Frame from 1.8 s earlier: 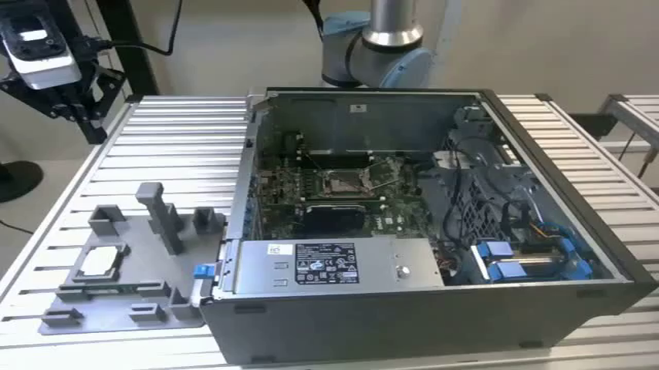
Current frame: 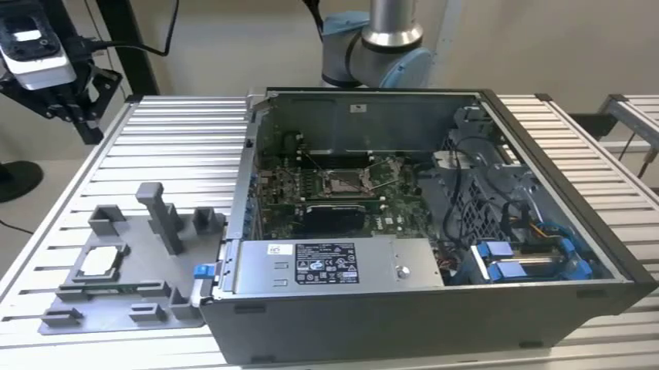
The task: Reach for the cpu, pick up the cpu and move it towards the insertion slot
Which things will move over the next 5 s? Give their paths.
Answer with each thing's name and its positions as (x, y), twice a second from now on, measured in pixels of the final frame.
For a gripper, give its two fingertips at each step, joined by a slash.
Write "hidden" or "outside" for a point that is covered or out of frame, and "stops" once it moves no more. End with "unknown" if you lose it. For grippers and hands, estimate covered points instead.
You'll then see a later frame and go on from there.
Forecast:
gripper: (95, 138)/(95, 138) (85, 142)/(85, 142) (76, 150)/(76, 150) (68, 160)/(68, 160) (58, 165)/(58, 165) (54, 166)/(54, 166) (54, 166)/(54, 166) (54, 166)/(54, 166) (88, 158)/(6, 159) stops

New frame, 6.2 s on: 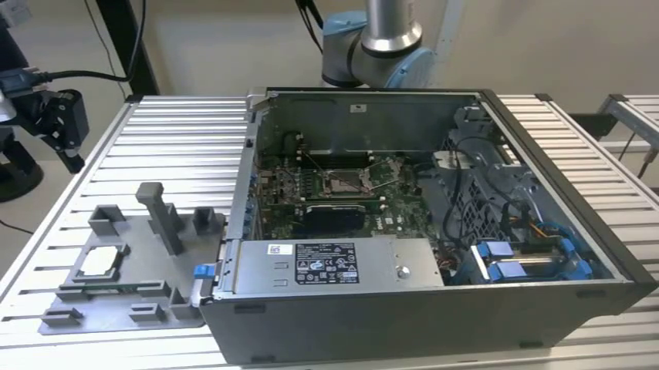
gripper: (90, 161)/(9, 163) (90, 162)/(9, 163) (90, 162)/(9, 163) (90, 163)/(10, 164) (92, 166)/(12, 168) (94, 170)/(15, 171) (94, 170)/(15, 172) (95, 171)/(16, 172) (96, 174)/(18, 175) (98, 177)/(21, 179) (99, 180)/(23, 181)

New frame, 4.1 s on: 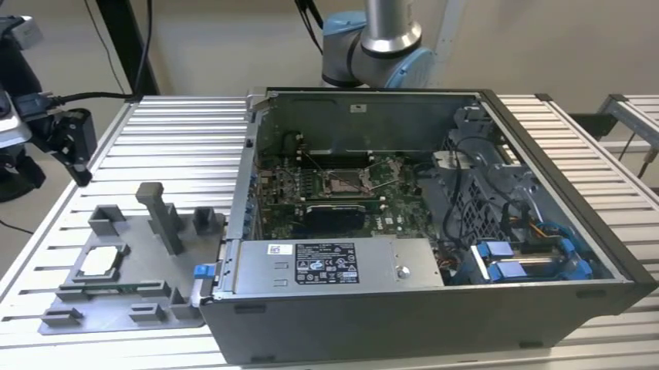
gripper: (96, 174)/(19, 176) (98, 178)/(21, 179) (99, 180)/(23, 182) (100, 183)/(25, 184) (102, 185)/(26, 187) (102, 187)/(28, 189) (102, 190)/(28, 192) (102, 193)/(29, 195) (101, 195)/(28, 197) stops

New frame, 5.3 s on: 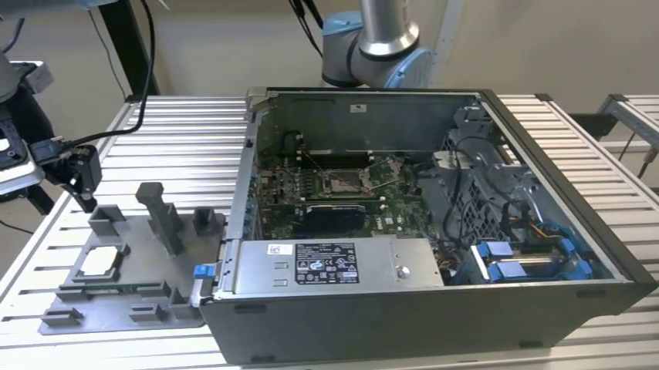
gripper: (100, 201)/(28, 203) (99, 203)/(28, 205) (99, 205)/(28, 207) (100, 207)/(29, 209) (101, 209)/(31, 211) (102, 211)/(32, 214) (102, 213)/(33, 215) stops

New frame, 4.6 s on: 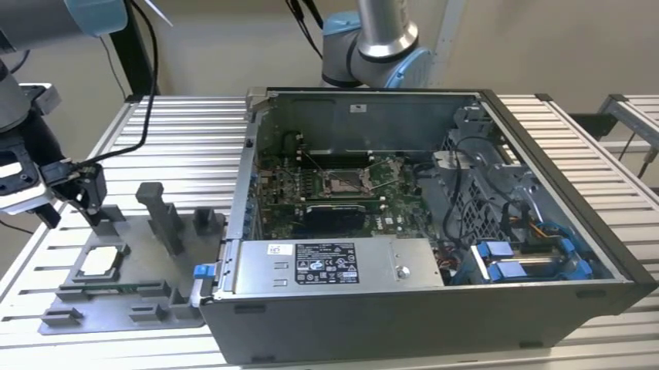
gripper: (104, 215)/(35, 217) (104, 216)/(36, 218) (105, 216)/(36, 219) (105, 217)/(37, 219) (105, 218)/(37, 220) (105, 220)/(37, 222) (106, 224)/(38, 227) (107, 229)/(39, 232) (109, 234)/(42, 237) (114, 237)/(48, 240) (117, 241)/(51, 244)

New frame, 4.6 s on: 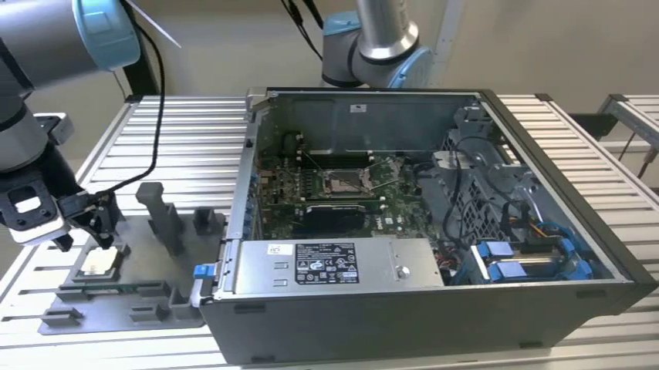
gripper: (115, 238)/(49, 241) (117, 241)/(51, 244) (119, 244)/(54, 247) (120, 246)/(56, 248) (121, 248)/(58, 249) (122, 249)/(61, 250) (123, 251)/(62, 251) stops

